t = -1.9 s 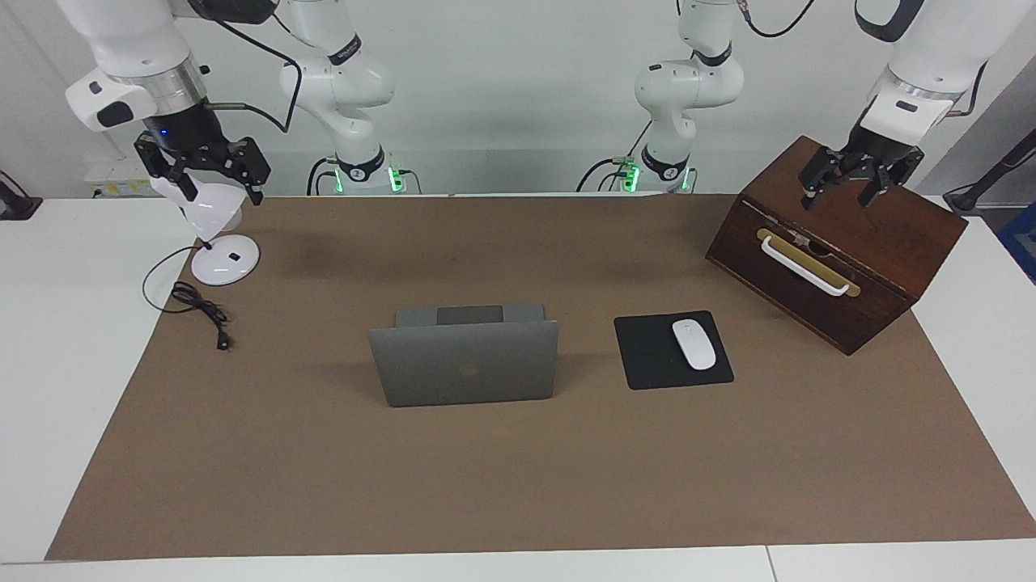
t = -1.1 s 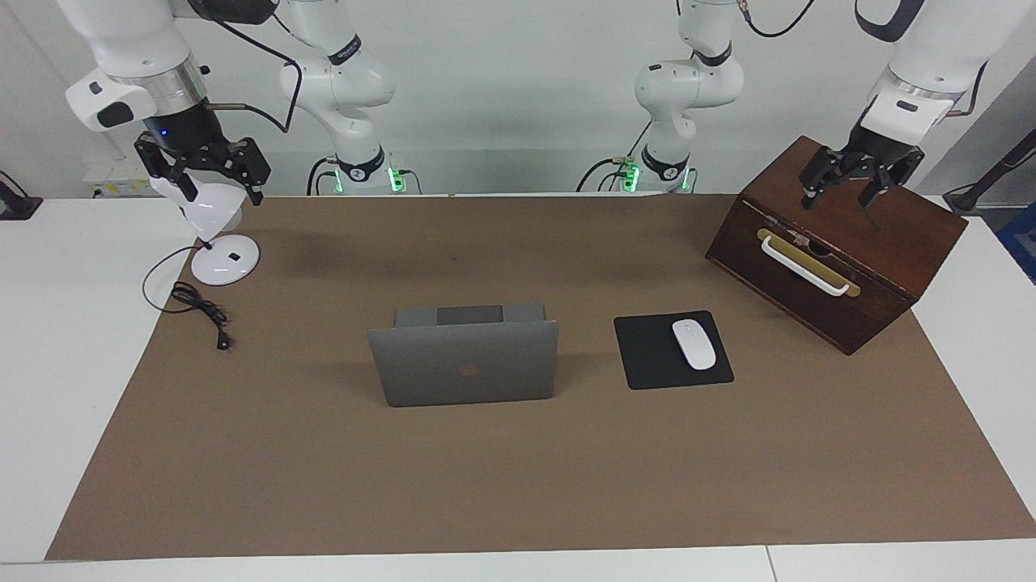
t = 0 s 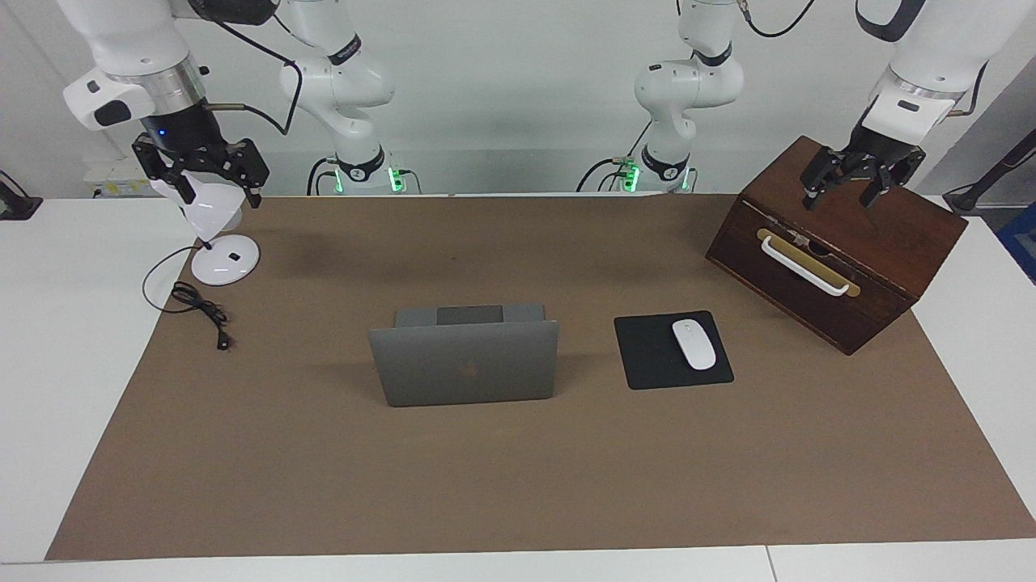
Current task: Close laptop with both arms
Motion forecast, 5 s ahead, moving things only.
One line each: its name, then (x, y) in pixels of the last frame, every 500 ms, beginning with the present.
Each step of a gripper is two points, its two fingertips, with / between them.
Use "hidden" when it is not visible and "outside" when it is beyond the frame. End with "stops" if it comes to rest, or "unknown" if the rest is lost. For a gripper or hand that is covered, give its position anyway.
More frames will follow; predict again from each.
robot's left gripper: (811, 205)/(864, 201) (812, 206)/(862, 202) (826, 210)/(840, 209) (832, 211)/(832, 211) (803, 223)/(804, 223) (740, 244)/(741, 244) (671, 254)/(671, 254) (615, 256)/(616, 256) (562, 278)/(562, 278) (547, 291)/(548, 291) (538, 303)/(538, 303)
robot's right gripper: (193, 200)/(254, 204) (191, 200)/(253, 204) (191, 200)/(252, 204) (196, 211)/(238, 214) (201, 227)/(202, 227) (185, 269)/(186, 269) (174, 312)/(175, 312) (168, 385)/(169, 385) (212, 433)/(212, 433) (297, 441)/(298, 441) (354, 425)/(354, 425)

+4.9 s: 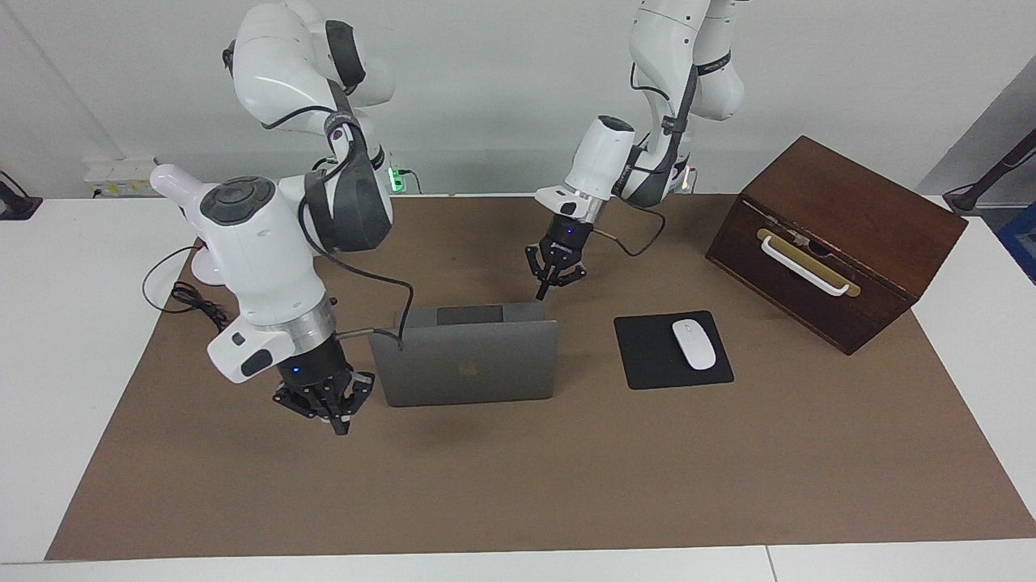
robot's right gripper: (340, 430)/(341, 430) (394, 412)/(395, 412) (423, 387)/(424, 387) (430, 363)/(431, 363) (435, 345)/(436, 345) (438, 333)/(438, 333) (442, 327)/(442, 327) (448, 319)/(449, 319) (449, 313)/(450, 313) (448, 308)/(449, 308) (447, 303)/(448, 303)

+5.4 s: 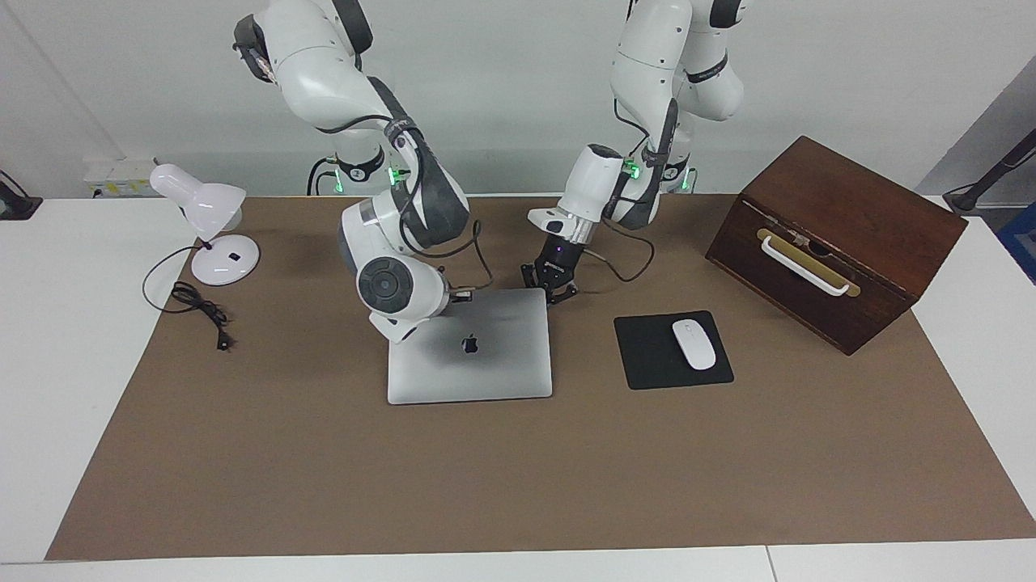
robot's left gripper: (534, 317)/(534, 317) (534, 317)/(534, 317) (534, 317)/(534, 317) (534, 317)/(534, 317) (537, 319)/(538, 319) (539, 318)/(540, 319) (548, 302)/(549, 302) (564, 281)/(565, 281) (584, 280)/(584, 280) (633, 258)/(634, 258) (688, 245)/(690, 245)
robot's right gripper: (446, 299)/(446, 299) (445, 297)/(446, 296) (440, 295)/(440, 295) (397, 282)/(398, 282) (284, 285)/(284, 285) (209, 247)/(210, 247) (198, 211)/(247, 215) (194, 217)/(252, 221) stops

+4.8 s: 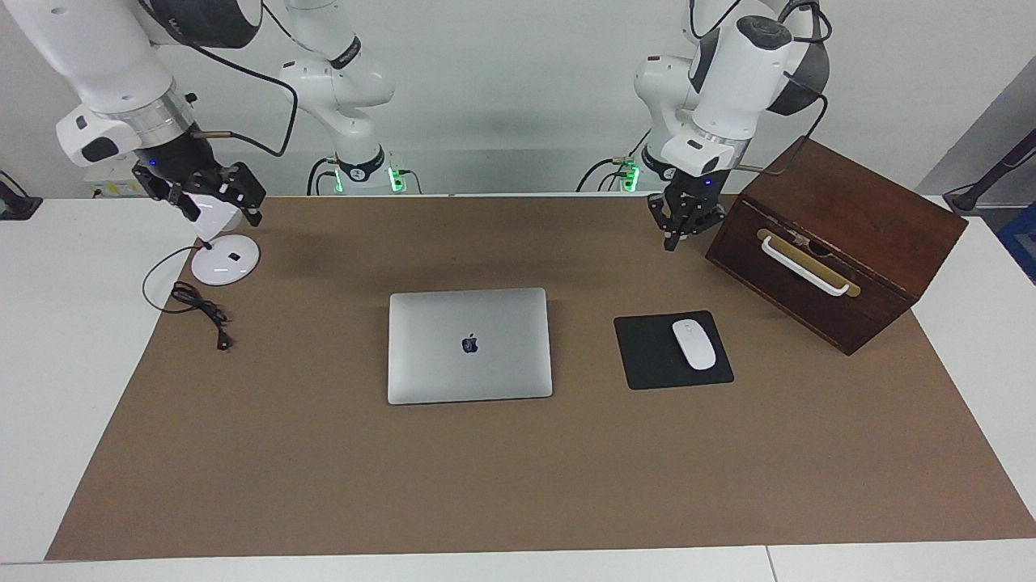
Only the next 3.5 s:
robot's left gripper: (668, 248)/(668, 248) (705, 241)/(730, 242) (756, 229)/(805, 228) (774, 211)/(823, 209) (794, 193)/(845, 190) (790, 195)/(841, 193) (791, 199)/(842, 197) (795, 203)/(846, 200)

